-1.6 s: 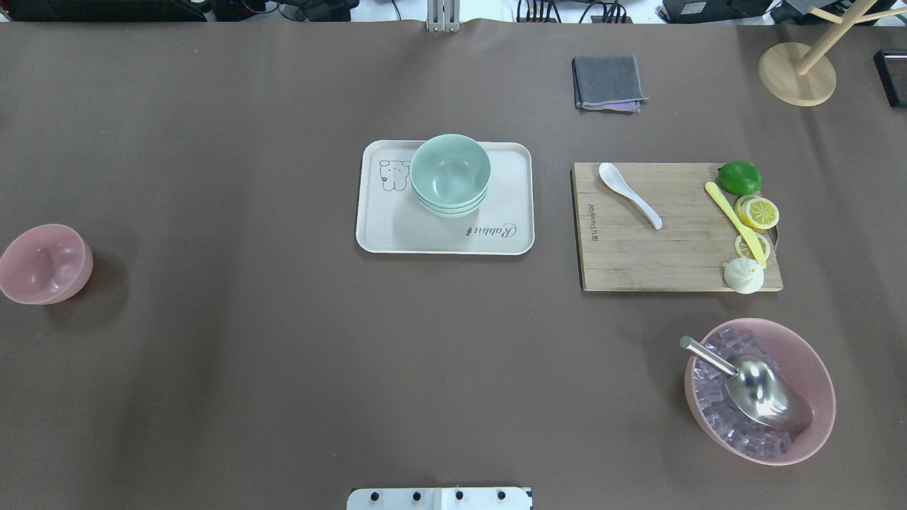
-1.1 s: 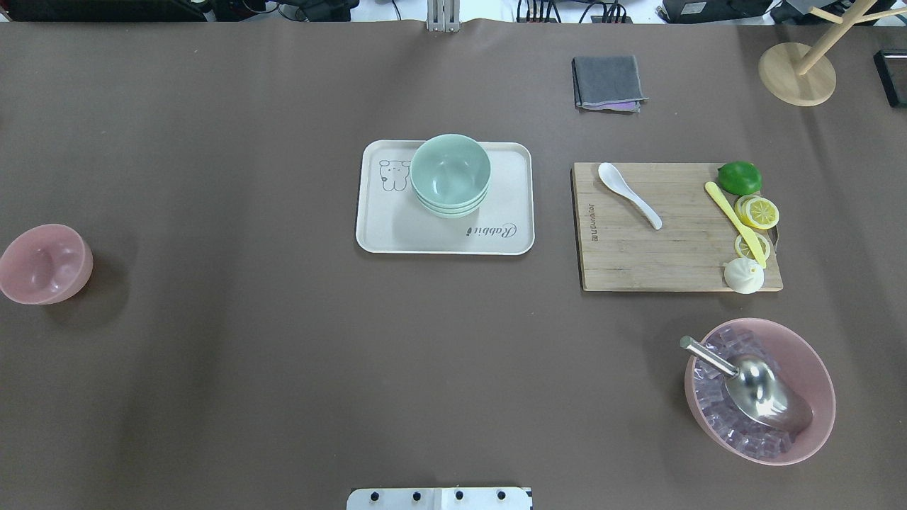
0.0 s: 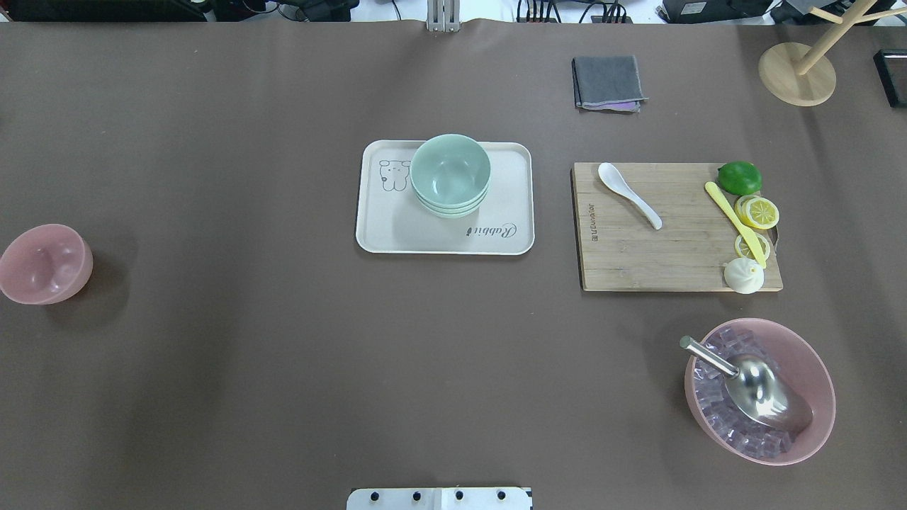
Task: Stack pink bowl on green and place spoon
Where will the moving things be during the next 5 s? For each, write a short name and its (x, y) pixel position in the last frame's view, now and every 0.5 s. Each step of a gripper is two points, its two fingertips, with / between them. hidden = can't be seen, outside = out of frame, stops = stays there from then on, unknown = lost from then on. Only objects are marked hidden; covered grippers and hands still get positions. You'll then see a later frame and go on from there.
small pink bowl: (45, 264) (45, 264) (45, 264) (45, 264) (45, 264) (45, 263) (44, 260) (51, 256) (66, 249) (131, 185) (255, 142)
robot's left gripper: outside outside outside outside outside outside/(21, 247) (6, 246)/(31, 255) (20, 252)/(22, 252) (37, 248)/(38, 248) (94, 190)/(95, 190) (213, 154)/(215, 154)
robot's right gripper: outside outside outside (882, 196)/outside (830, 208)/(877, 192) (812, 211)/(859, 196) stops

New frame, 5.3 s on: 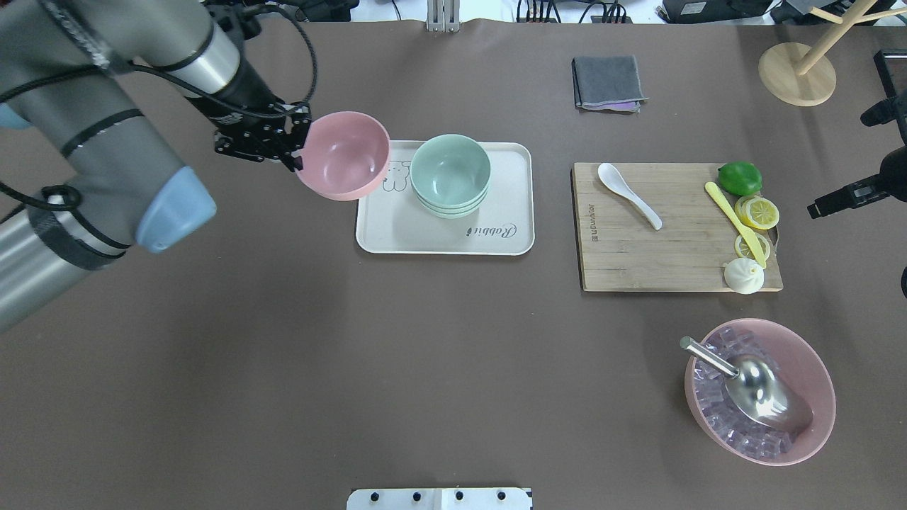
small pink bowl: (343, 156) (424, 153) (448, 161) (450, 167) stops
robot's left gripper: (300, 167)/(302, 166) (384, 164)/(386, 163) (407, 173)/(409, 173) (411, 181)/(413, 180) (413, 182)/(415, 181) (416, 184)/(417, 184) (417, 186)/(420, 185) (398, 180)/(439, 168) (284, 158)/(338, 147) (65, 141)/(120, 148) outside
robot's right gripper: (812, 212)/(860, 196) (812, 212)/(859, 196) (812, 212)/(859, 196) (812, 212)/(859, 197) (812, 212)/(859, 197) (812, 212)/(859, 197) (812, 212)/(859, 197) (811, 212)/(858, 197) (791, 206)/(837, 188) (737, 199)/(780, 177) (677, 215)/(716, 189)

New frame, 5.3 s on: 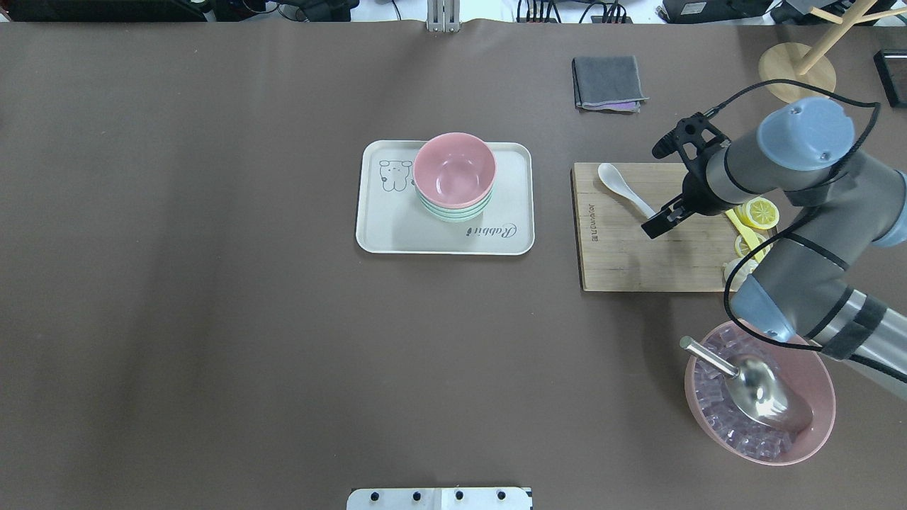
white ceramic spoon: (628, 193) (628, 193) (628, 193) (628, 193) (628, 192) (626, 186) (601, 158) (554, 147) hidden hidden hidden
robot's right gripper: (649, 227)/(685, 199) (629, 231)/(662, 204) (636, 225)/(655, 210) (642, 220)/(653, 211) (644, 217)/(652, 211) (643, 211)/(650, 206) (621, 191)/(630, 188) (548, 166)/(560, 167) (471, 185)/(483, 187) (453, 210)/(464, 211) (454, 209)/(473, 208)

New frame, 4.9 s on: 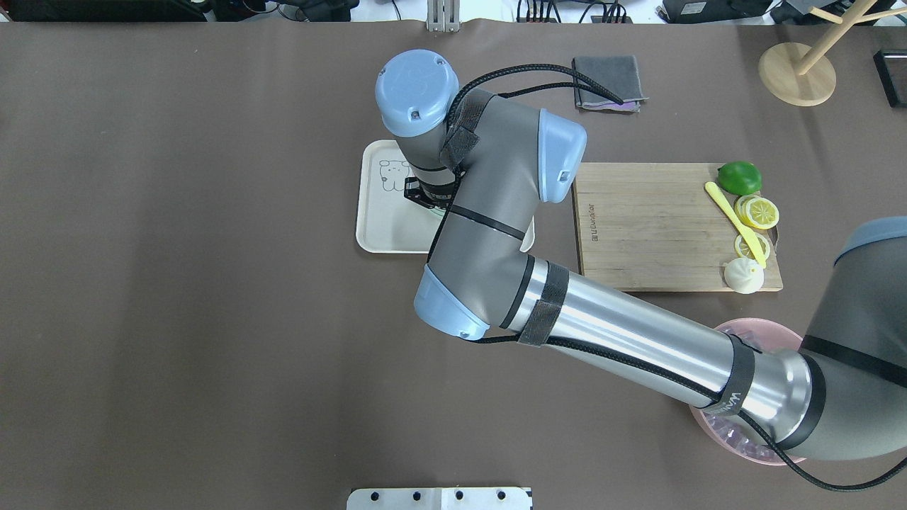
robot's right gripper: (455, 211)/(468, 211) (447, 188)/(500, 185) (509, 126)/(567, 123) (650, 96)/(707, 92) (842, 120)/(900, 112) outside outside outside stops

